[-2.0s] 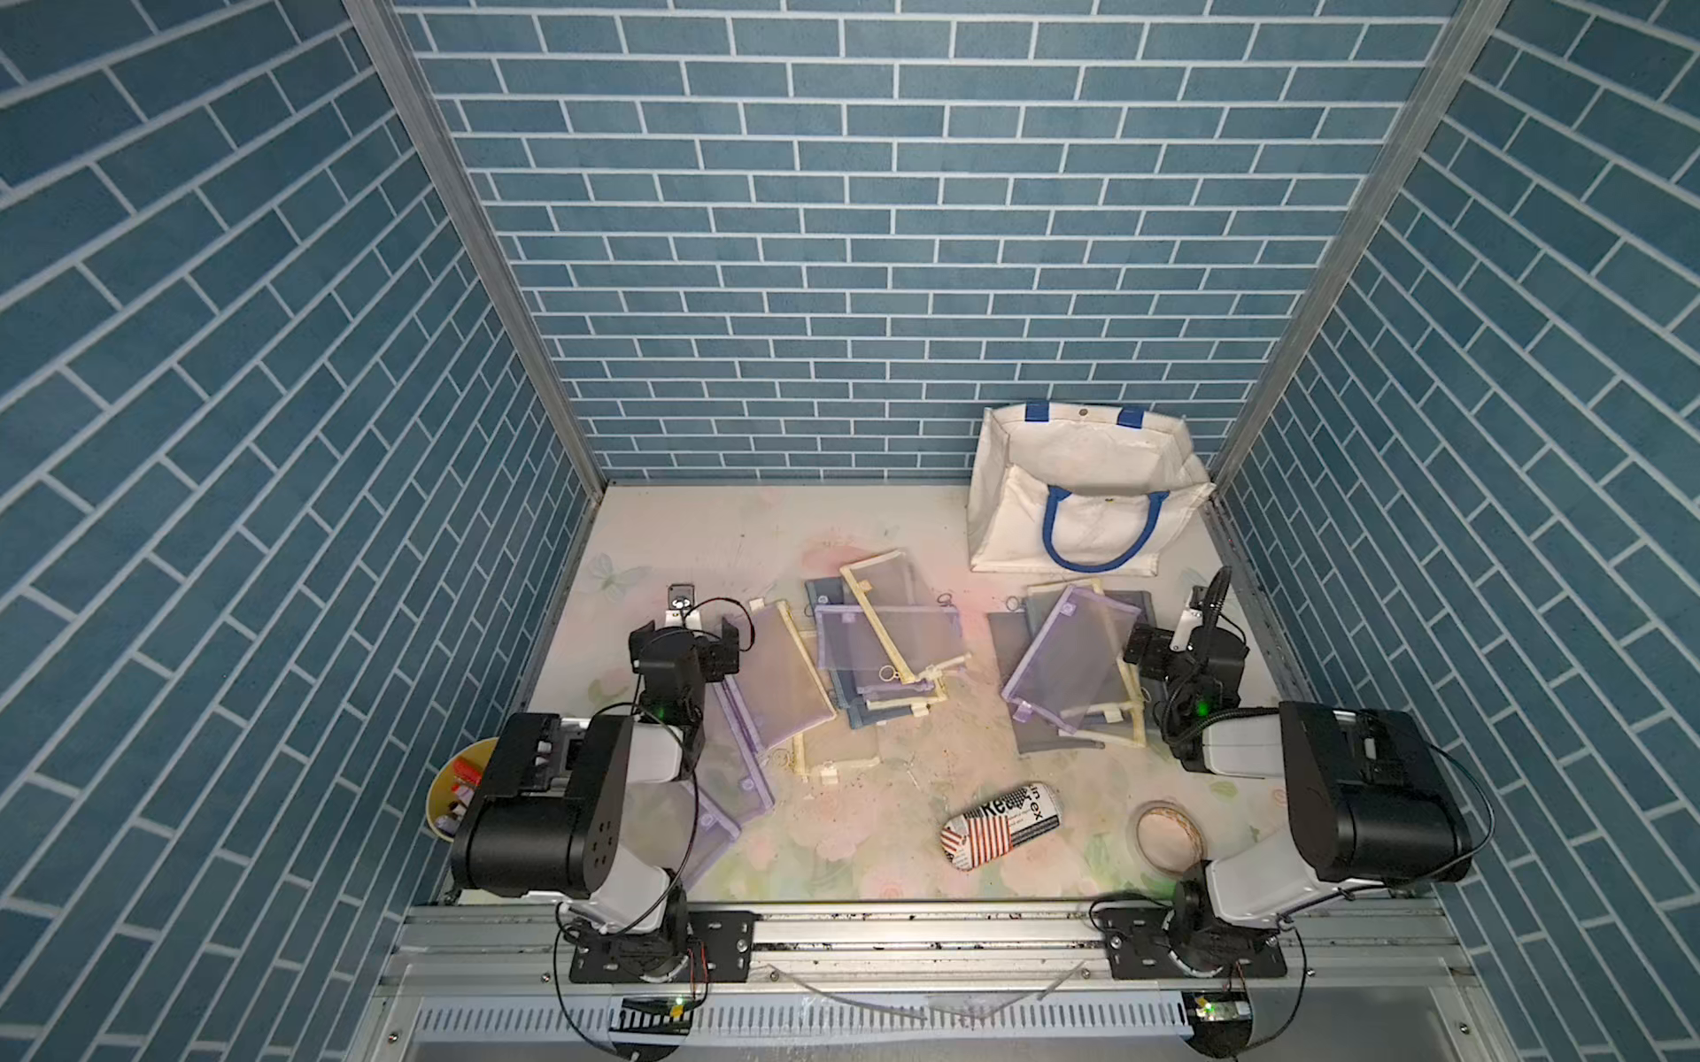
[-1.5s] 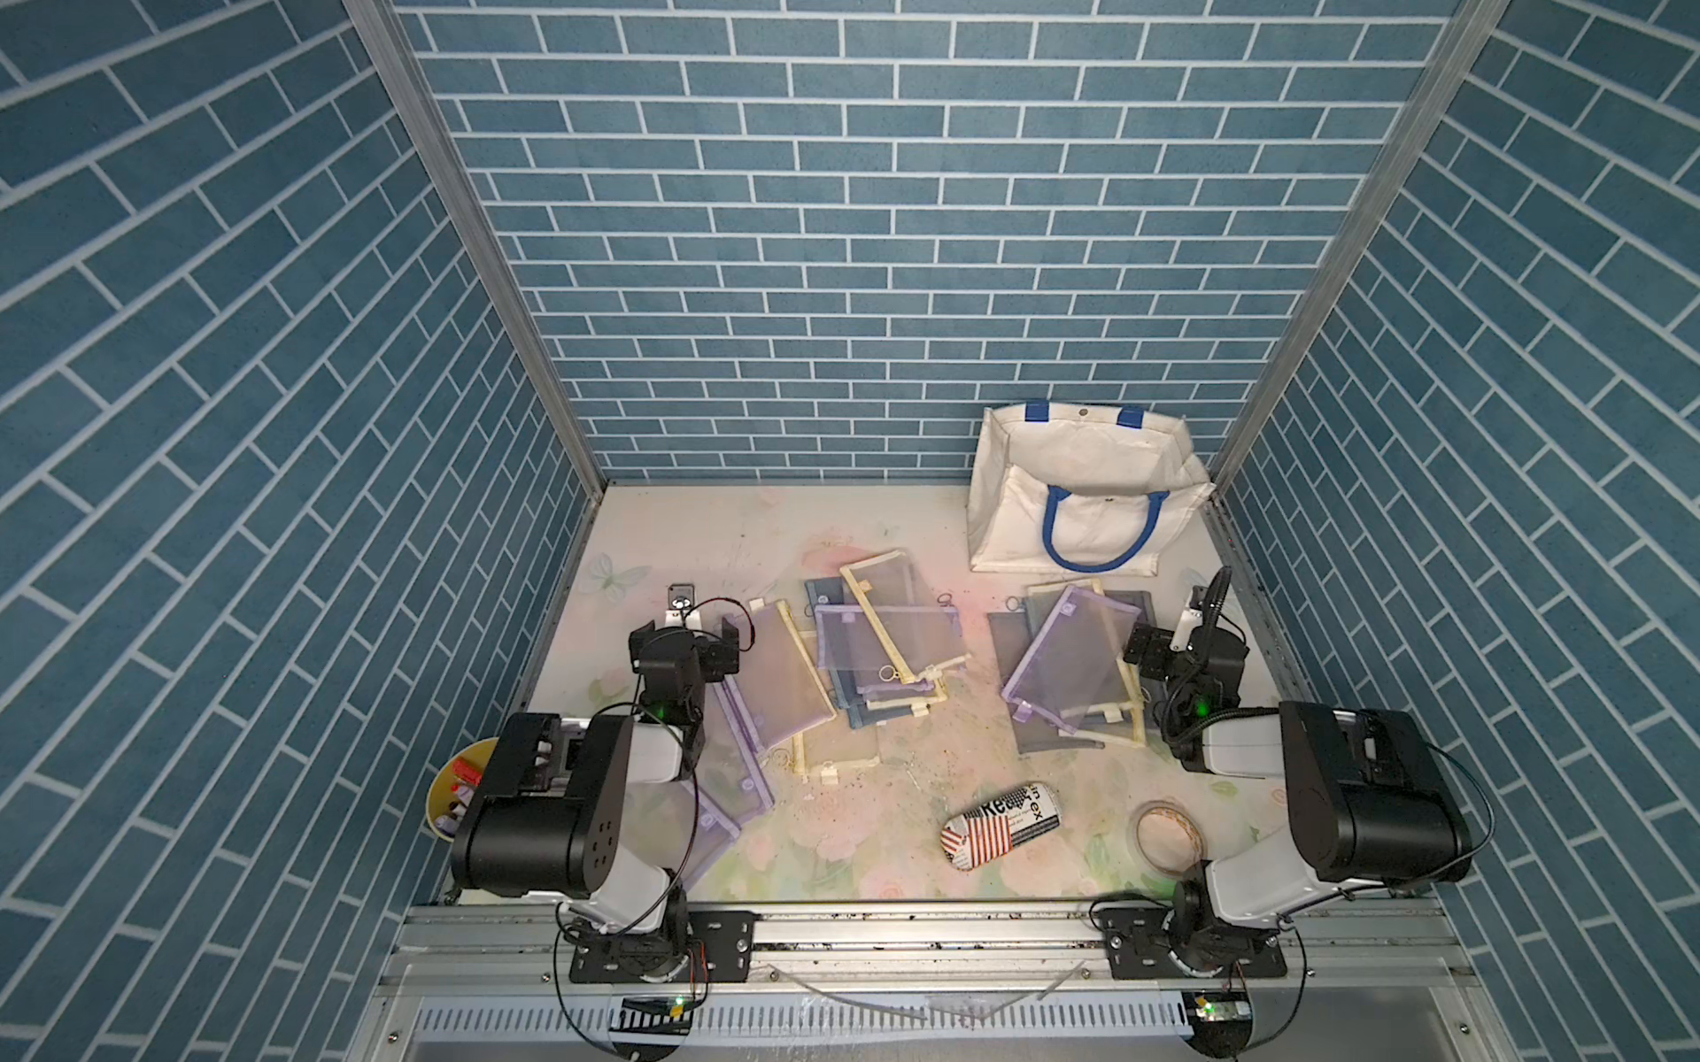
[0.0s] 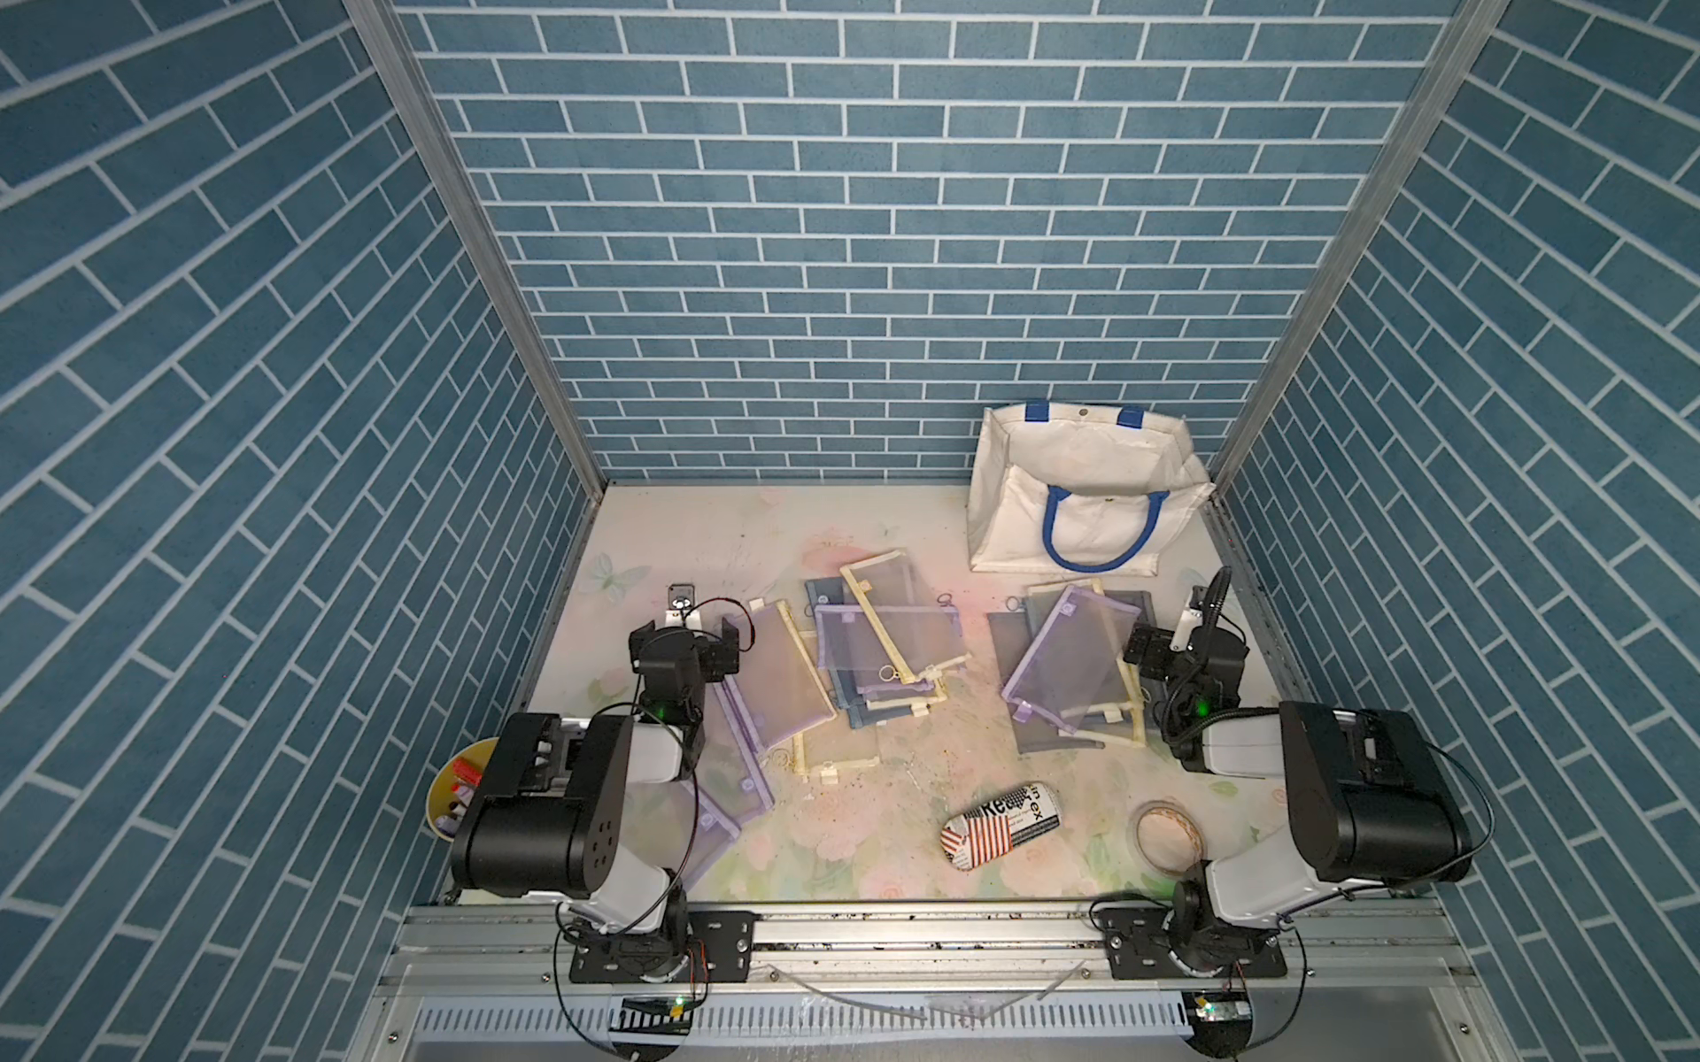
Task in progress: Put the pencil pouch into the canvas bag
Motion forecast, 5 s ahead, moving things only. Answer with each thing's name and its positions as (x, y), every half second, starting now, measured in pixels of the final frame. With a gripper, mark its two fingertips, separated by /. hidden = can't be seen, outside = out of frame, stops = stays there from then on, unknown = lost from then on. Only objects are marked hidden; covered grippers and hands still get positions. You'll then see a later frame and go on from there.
left gripper: (635, 632)/(736, 624) (635, 632)/(736, 624) (635, 632)/(736, 624) (635, 632)/(736, 624) (635, 632)/(736, 624) (690, 632)/(769, 633) (863, 623)/(870, 652) (983, 624)/(978, 649) (1017, 607)/(1017, 627) (1041, 613)/(1045, 631) (1042, 627)/(1046, 645)
right gripper: (1134, 629)/(1232, 637) (1134, 629)/(1232, 637) (1134, 629)/(1232, 637) (1134, 629)/(1232, 637) (1134, 629)/(1232, 637) (1132, 633)/(1207, 646) (1118, 637)/(1124, 665) (1098, 636)/(1092, 662) (1084, 633)/(1092, 656) (1077, 629)/(1089, 647) (1080, 622)/(1090, 633)

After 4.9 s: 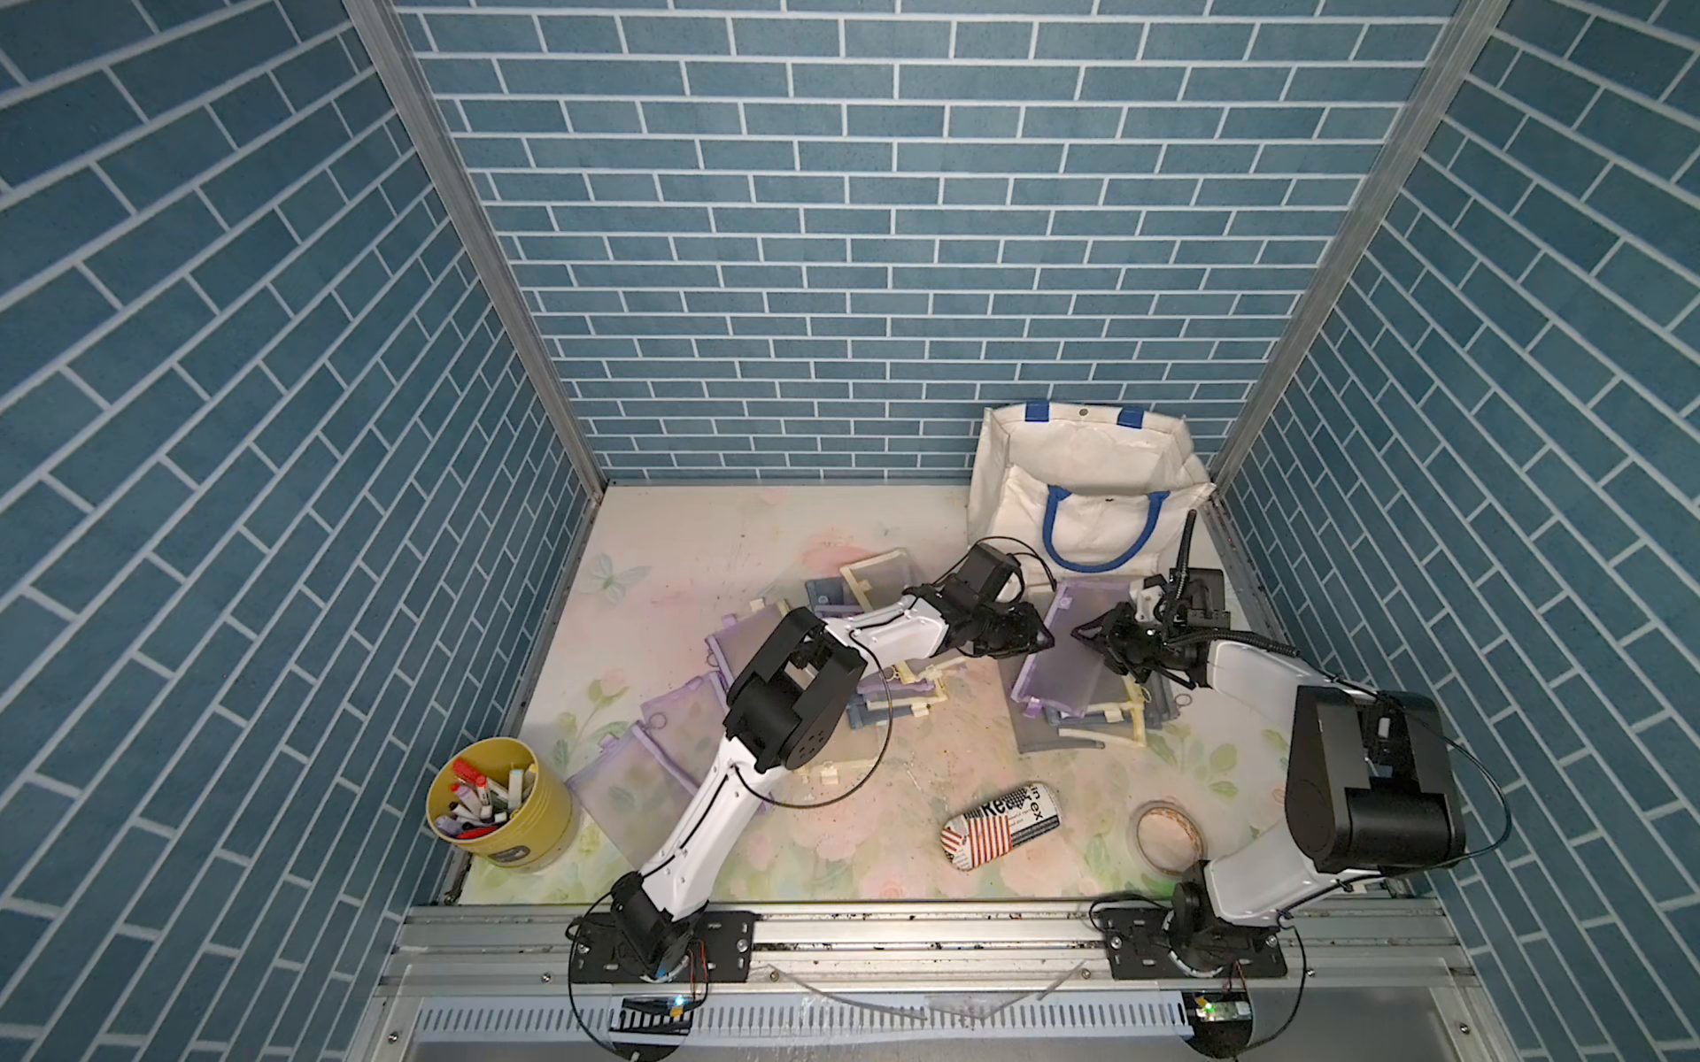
purple mesh pouch: (1076, 648) (1111, 608) (1161, 494) (1139, 442) (1113, 427) (1086, 457) hidden hidden hidden hidden hidden
left gripper: (1047, 627)/(1052, 643) (1025, 630)/(1020, 652) (988, 632)/(972, 666) (968, 632)/(952, 670) (954, 631)/(939, 672) (952, 629)/(939, 671) (960, 631)/(945, 670) (967, 632)/(951, 669) (1007, 626)/(1000, 654) (1043, 620)/(1043, 640) (1047, 621)/(1049, 639)
right gripper: (1073, 629)/(1084, 640) (1106, 593)/(1114, 603) (1153, 483)/(1158, 494) (1154, 420)/(1158, 432) (1135, 396)/(1140, 414) (1095, 426)/(1104, 455) (1100, 445)/(1111, 473) (1105, 465)/(1118, 491) (1098, 552)/(1101, 575) (1094, 617)/(1088, 637) (1095, 615)/(1085, 636)

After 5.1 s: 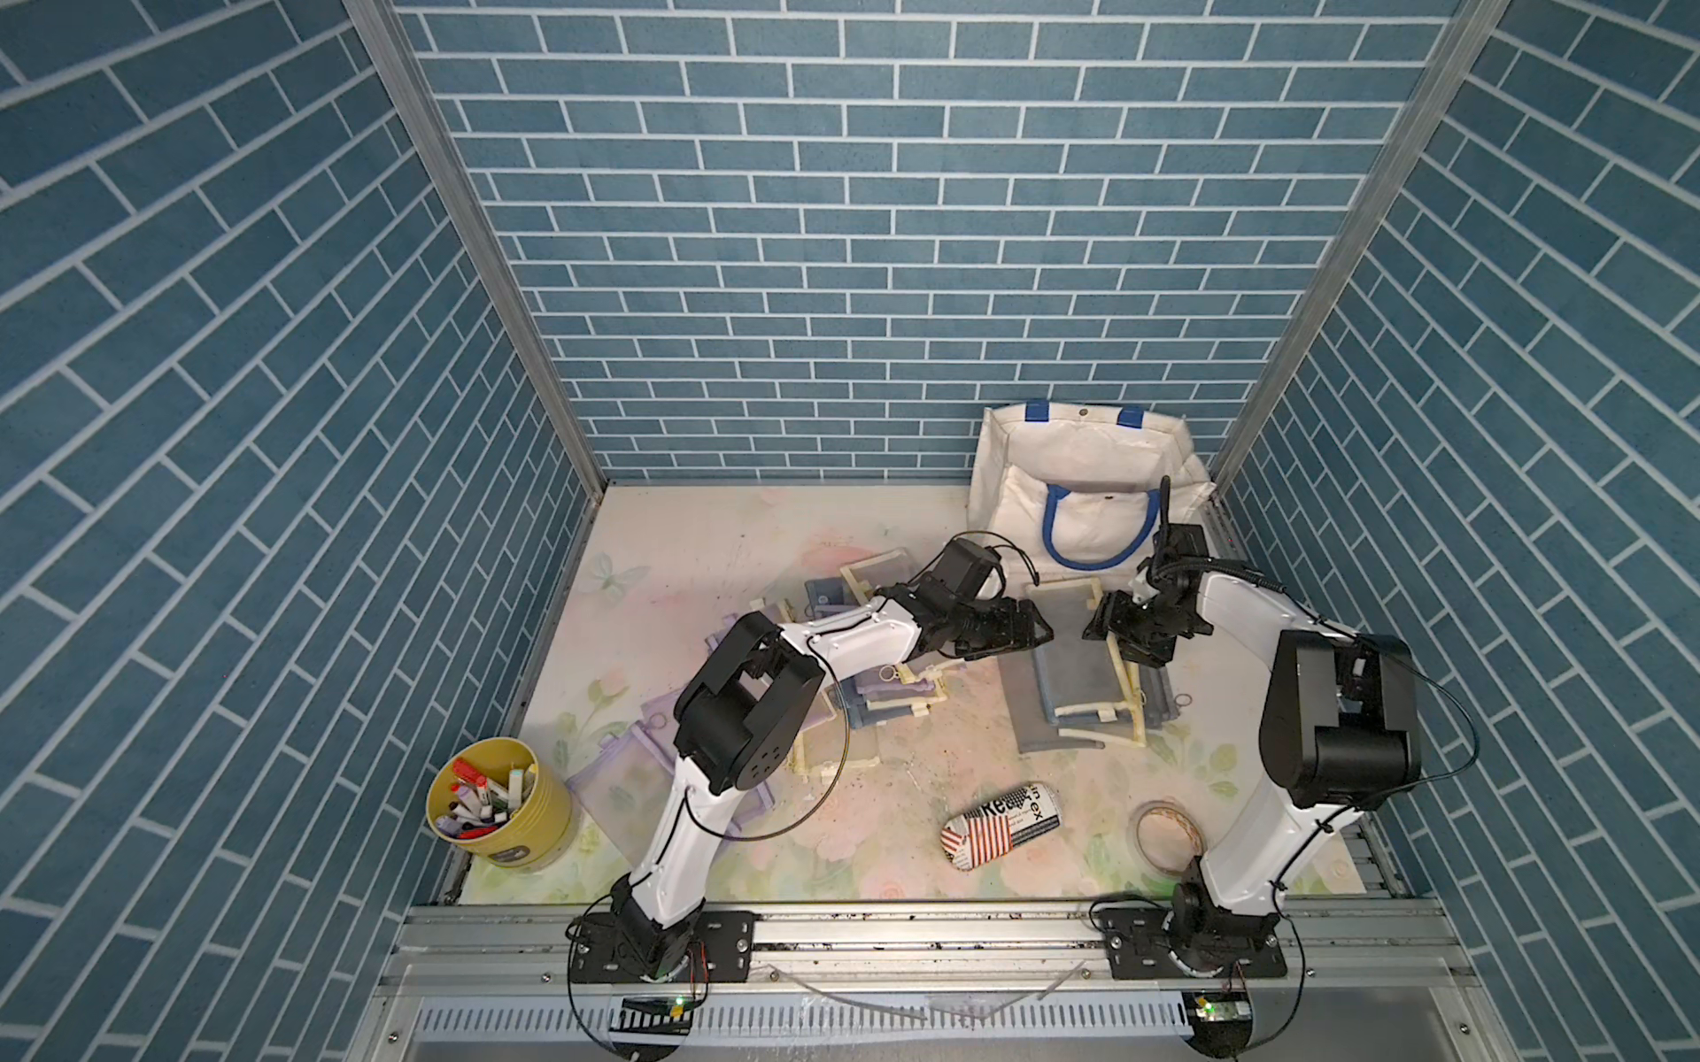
grey mesh pouch with yellow trim: (1076, 650) (1044, 648) (1028, 648) (1023, 645) (1017, 645) stops
left gripper: (1047, 621)/(1049, 640) (1039, 629)/(1041, 648) (1020, 640)/(1023, 658) (999, 621)/(1001, 640) (1009, 629)/(1012, 648) (1003, 623)/(1005, 641) (997, 621)/(1000, 640) (911, 598)/(912, 619) (871, 603)/(871, 622) (877, 595)/(872, 611) (878, 585)/(875, 598)
right gripper: (1094, 616)/(1084, 637) (1062, 632)/(1052, 653) (1057, 637)/(1047, 656) (1052, 640)/(1044, 656) (1049, 637)/(1039, 656) (1043, 642)/(1032, 660) (1041, 645)/(1031, 663) (1001, 577)/(992, 604) (933, 567)/(925, 594) (911, 581)/(903, 603) (908, 593)/(900, 613)

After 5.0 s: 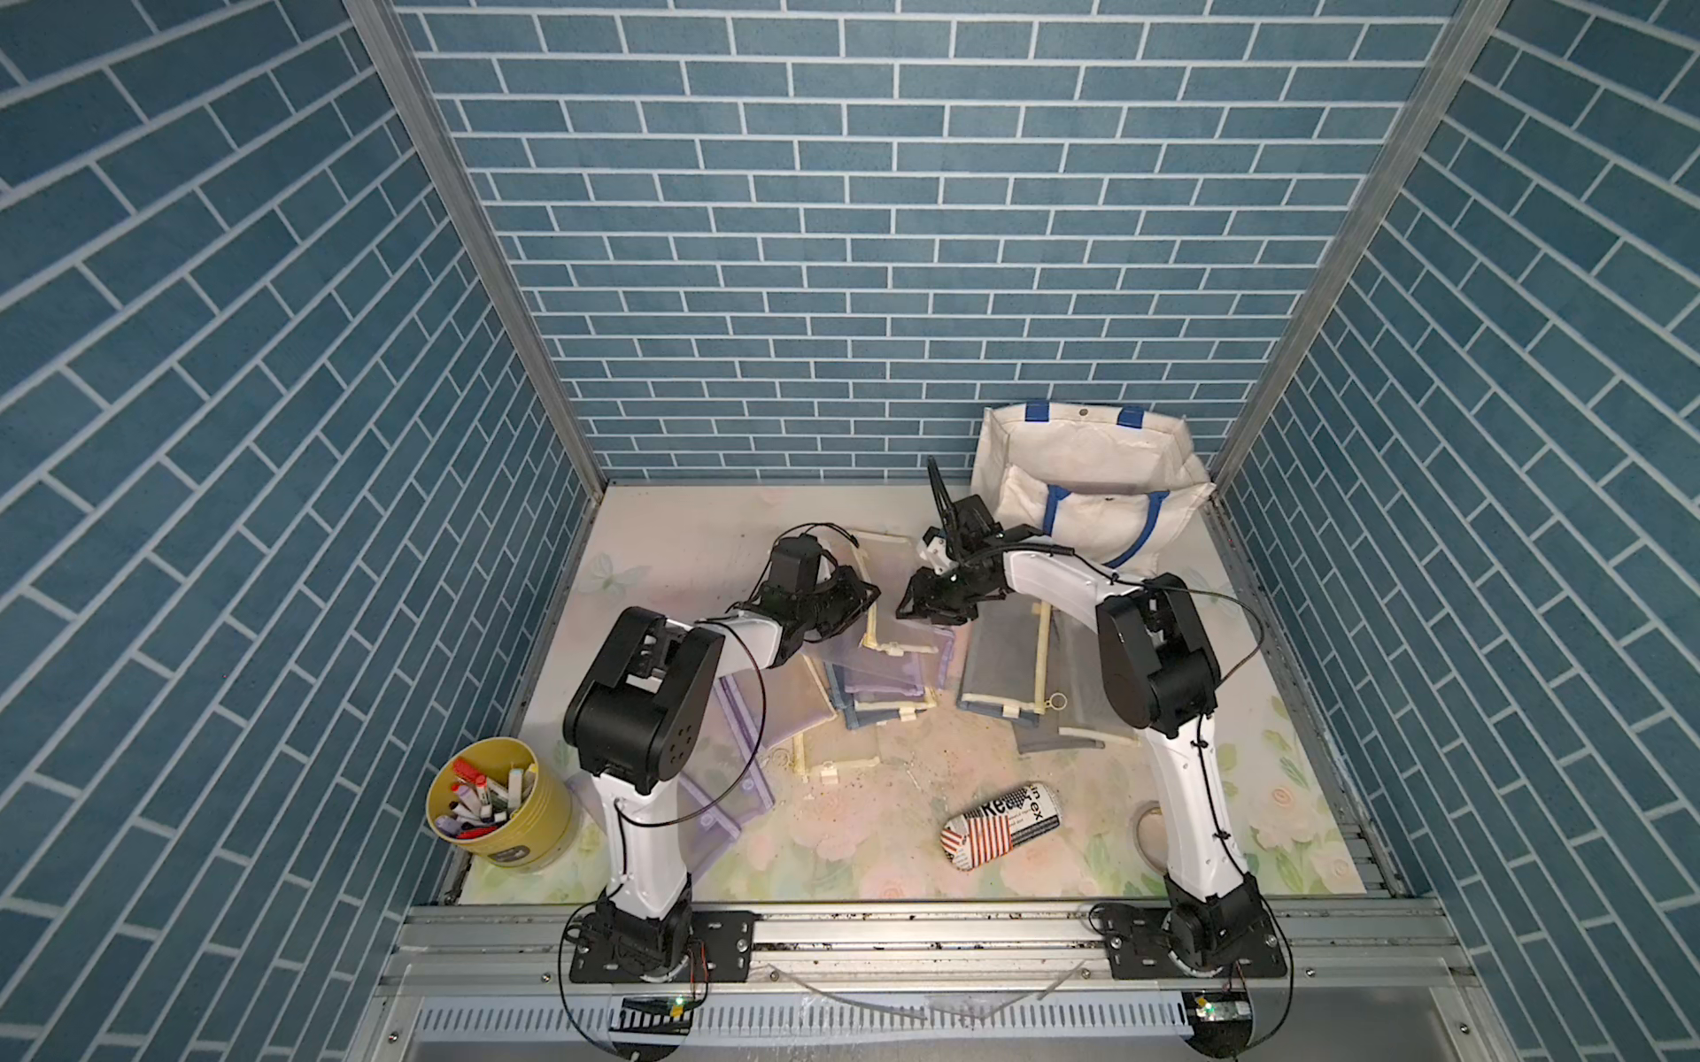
translucent mesh pouch with yellow trim: (898, 592) (921, 554) (933, 533) (946, 540) (965, 544) (1006, 521) (1087, 427) hidden hidden hidden hidden
left gripper: (877, 587)/(874, 600) (893, 559)/(891, 571) (902, 539)/(899, 547) (911, 543)/(908, 553) (916, 553)/(910, 567) (914, 549)/(900, 573) (897, 561)/(879, 597) (885, 577)/(866, 620) (882, 580)/(865, 625) (888, 573)/(872, 616) (892, 598)/(877, 633)
right gripper: (906, 595)/(898, 616) (933, 561)/(933, 576) (962, 541)/(968, 554) (966, 512)/(973, 526) (972, 497)/(978, 508) (1012, 475)/(1017, 486) (1104, 389)/(1109, 402) (1118, 396)/(1122, 414) (1115, 413)/(1120, 437) (1105, 431)/(1112, 461) (1082, 413)/(1092, 449)

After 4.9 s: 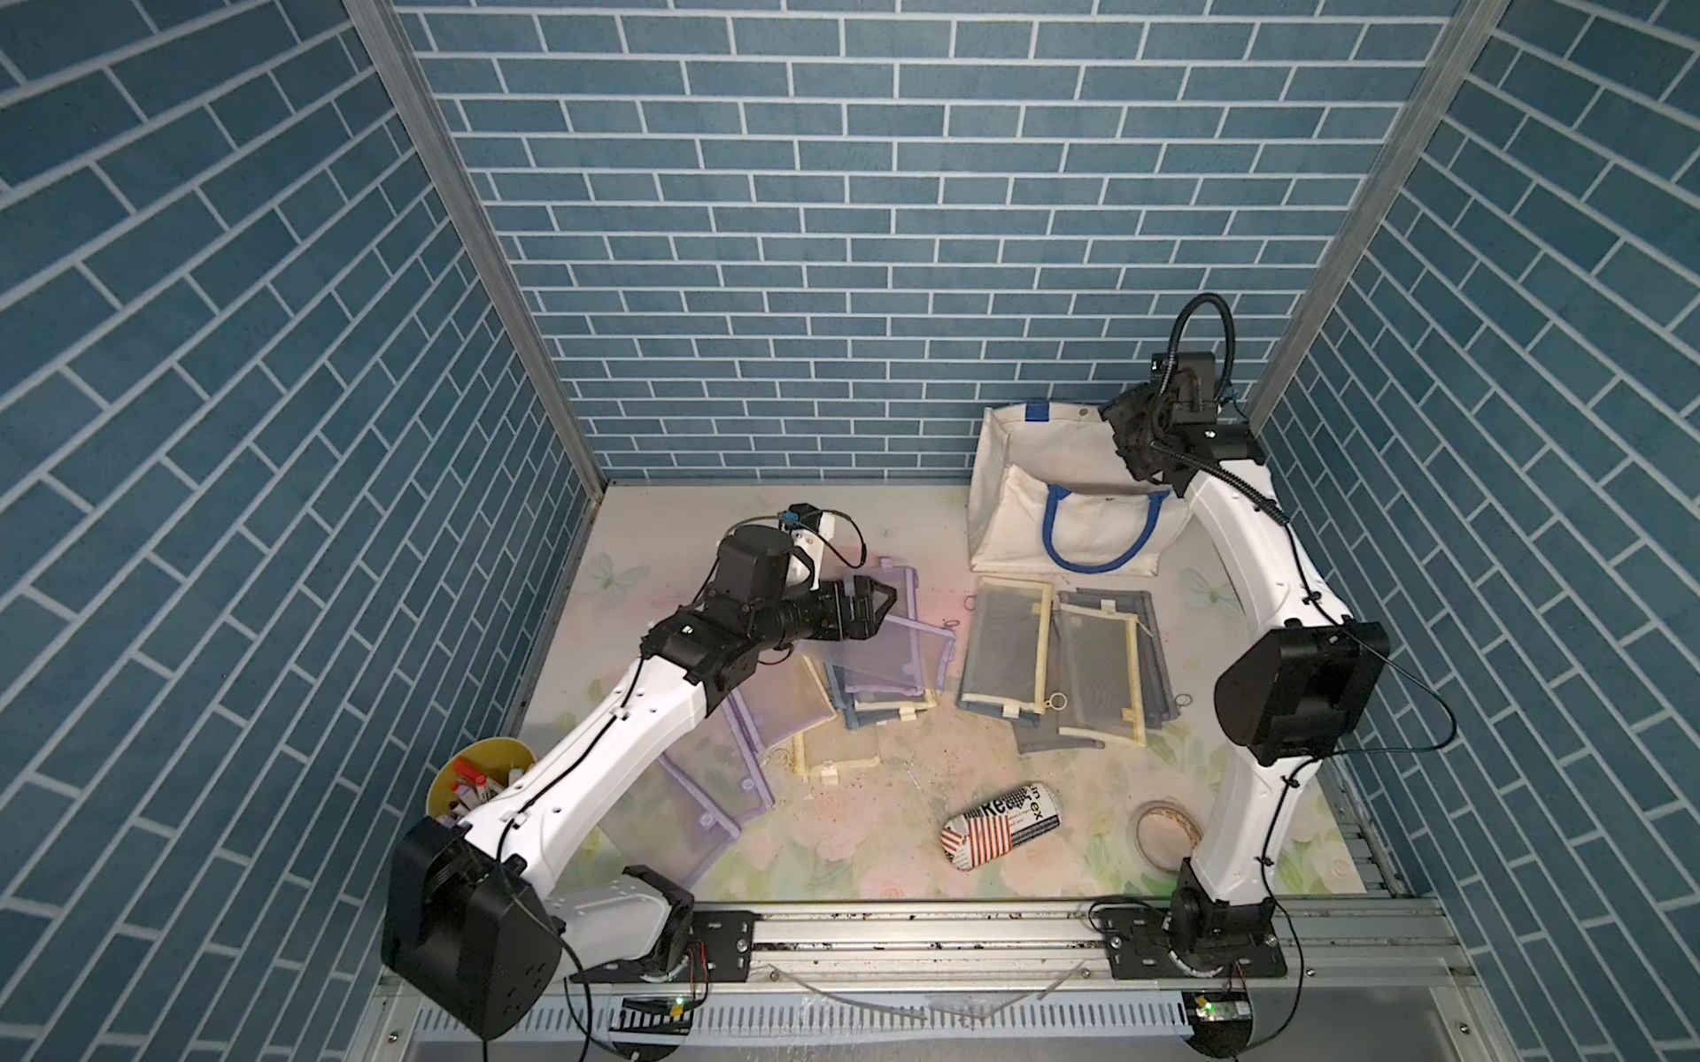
purple mesh pouch: (879, 645) (879, 645) (879, 645) (885, 647) (882, 648) (877, 639) (880, 617) (882, 595) (963, 540) (1043, 486) (1126, 433)
left gripper: (895, 589)/(879, 627) (871, 650)/(866, 672) (847, 637)/(842, 656) (845, 624)/(840, 639) (843, 613)/(838, 627) (849, 598)/(843, 611) (865, 572)/(860, 586) (882, 547)/(877, 560) (868, 564)/(861, 586) (855, 582)/(845, 613) (853, 600)/(842, 640)
right gripper: (1105, 409)/(1118, 446) (932, 438)/(922, 470) (882, 531)/(871, 560) (876, 577)/(867, 600) (873, 599)/(866, 617) (877, 596)/(873, 612) (891, 581)/(889, 594) (906, 566)/(906, 576) (978, 519)/(979, 530) (1050, 472)/(1052, 485) (1118, 430)/(1124, 443)

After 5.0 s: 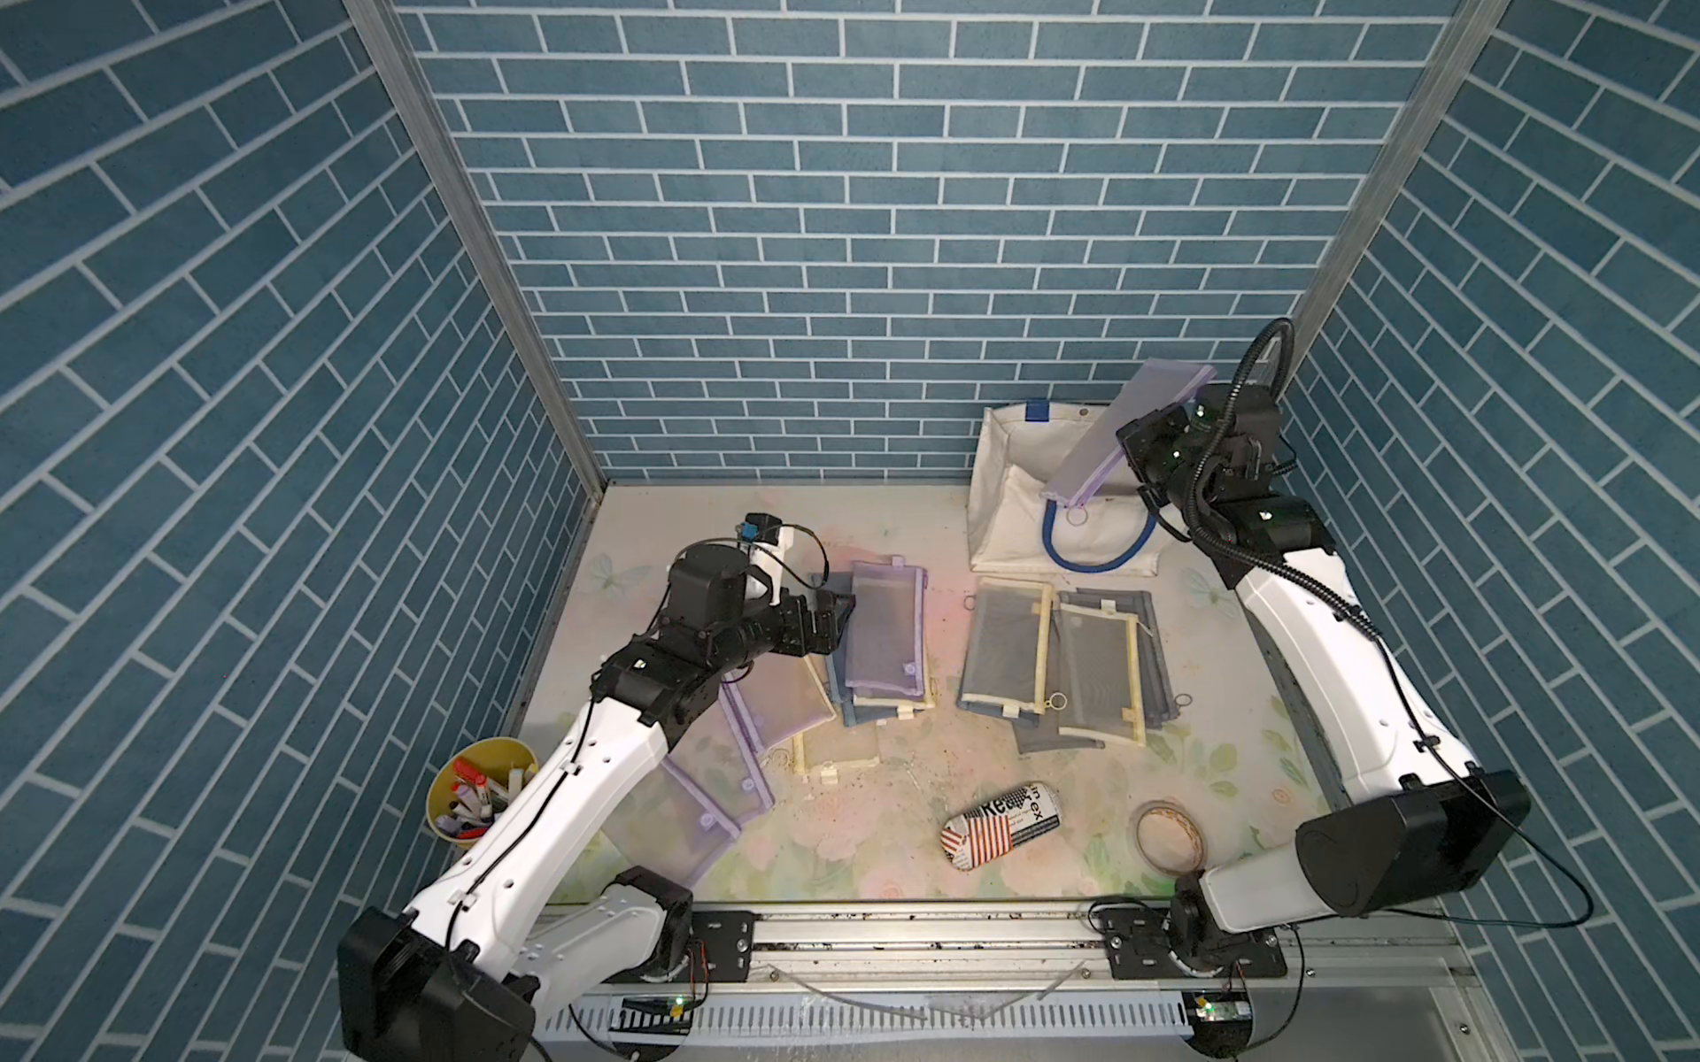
purple mesh pouch: (1126, 433) (1098, 453) (1080, 469) (1076, 480) (1076, 481) (1076, 488) hidden hidden hidden hidden hidden
left gripper: (853, 600)/(842, 640) (896, 607)/(880, 648) (921, 608)/(902, 652) (919, 603)/(901, 648) (912, 613)/(896, 653) (899, 621)/(888, 656) (952, 616)/(949, 636) (979, 611)/(981, 630) (993, 613)/(998, 629) stops
right gripper: (1118, 430)/(1124, 443) (1112, 432)/(1114, 453) (1106, 430)/(1106, 462) (1100, 423)/(1103, 469) (1100, 412)/(1122, 453) (1075, 513)/(1067, 538) (1031, 610)/(1020, 631) (1035, 621)/(1025, 642) stops

